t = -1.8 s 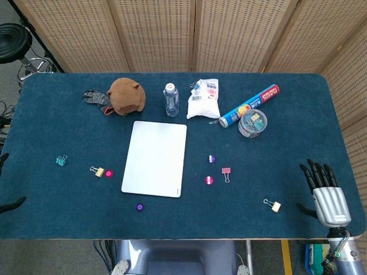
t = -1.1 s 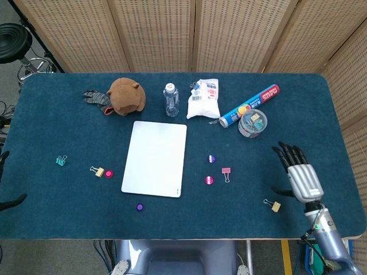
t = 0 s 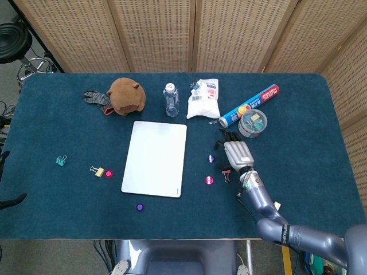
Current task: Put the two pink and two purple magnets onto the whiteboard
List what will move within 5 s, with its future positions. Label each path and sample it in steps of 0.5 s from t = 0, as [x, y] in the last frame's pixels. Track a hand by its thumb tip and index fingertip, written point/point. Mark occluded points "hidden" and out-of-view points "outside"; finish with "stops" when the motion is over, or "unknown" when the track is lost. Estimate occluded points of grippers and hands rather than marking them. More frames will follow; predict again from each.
purple round magnet: [212, 159] [212, 159] [212, 159] [212, 159] [211, 159] [210, 160] [200, 159] [170, 174] [165, 178] stops
left robot hand: [26, 194]/[9, 151] [27, 194]/[10, 151] [27, 194]/[10, 151] [26, 194]/[9, 151] [26, 194]/[8, 151] [25, 194]/[8, 151] [26, 195]/[9, 152] [29, 197]/[13, 154] [29, 198]/[15, 154] [29, 198]/[15, 154] [32, 198]/[18, 155]
right robot hand: [217, 166]/[215, 149] [215, 166]/[214, 153] [213, 166]/[211, 155] [211, 165]/[210, 155] [210, 164]/[209, 156] [209, 164]/[208, 157] [199, 164]/[199, 156] [169, 179]/[167, 171] [166, 183]/[162, 174] [181, 185]/[174, 168] [206, 186]/[202, 172]

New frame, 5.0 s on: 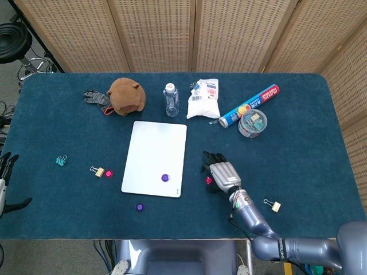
pink round magnet: [209, 180] [209, 180] [209, 180] [209, 180] [206, 181] [189, 171] [173, 163] [169, 165] stops
left robot hand: [32, 198]/[18, 155] [31, 198]/[17, 155] [31, 198]/[17, 155] [32, 198]/[17, 155] [32, 198]/[18, 155] [32, 199]/[18, 155] [32, 199]/[18, 155] [32, 198]/[19, 155] [34, 200]/[22, 157] [50, 200]/[46, 158] [69, 198]/[73, 159]
right robot hand: [206, 186]/[202, 172] [208, 186]/[205, 175] [209, 185]/[206, 176] [209, 185]/[208, 177] [206, 186]/[205, 177] [189, 176]/[189, 167] [174, 168]/[173, 159] [172, 172]/[166, 147] [187, 172]/[178, 136] [244, 189]/[240, 153] [292, 203]/[293, 167]

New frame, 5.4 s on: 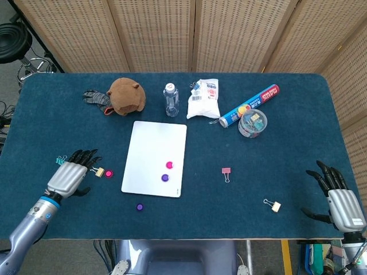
pink round magnet: [108, 174] [108, 174] [108, 174] [108, 174] [108, 174] [108, 174] [108, 173] [109, 172] [109, 170] [113, 166] [137, 158]
left robot hand: [90, 188]/[102, 158] [100, 184]/[111, 163] [104, 181]/[113, 167] [106, 179]/[112, 168] [107, 178]/[113, 168] [108, 178]/[113, 169] [108, 177]/[114, 169] [109, 176]/[113, 168] [108, 175]/[112, 167] [112, 170]/[117, 162] [135, 163]/[141, 155]

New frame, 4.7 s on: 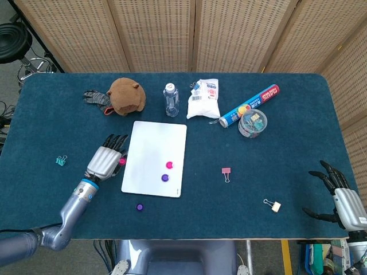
pink round magnet: [122, 161] [146, 156] [147, 158] stops
left robot hand: [120, 166]/[126, 157] [144, 162]/[150, 154] [145, 162]/[151, 154] [147, 163]/[154, 152] [142, 162]/[151, 150] [124, 193]/[142, 179] [129, 203]/[143, 194] [135, 208]/[147, 201] [138, 209]/[153, 202] stops
right robot hand: [302, 208]/[309, 172] [304, 207]/[311, 171] [306, 207]/[313, 170] [307, 206]/[314, 170] [304, 207]/[311, 171] [302, 209]/[306, 172] [305, 205]/[312, 168] stops

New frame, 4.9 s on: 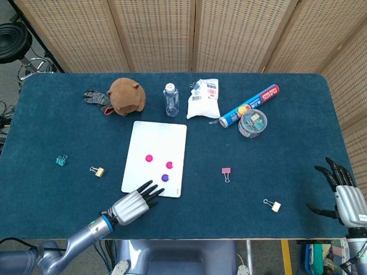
purple round magnet: hidden hidden hidden hidden [140, 184] [142, 176] [144, 170] stops
left robot hand: [139, 210]/[156, 202] [139, 209]/[153, 200] [138, 209]/[149, 200] [138, 207]/[148, 200] [138, 195]/[148, 186] [139, 180]/[149, 170] [141, 174]/[151, 164] [142, 174]/[151, 163] [141, 174]/[151, 163] [139, 172]/[152, 156] [111, 174]/[120, 146]

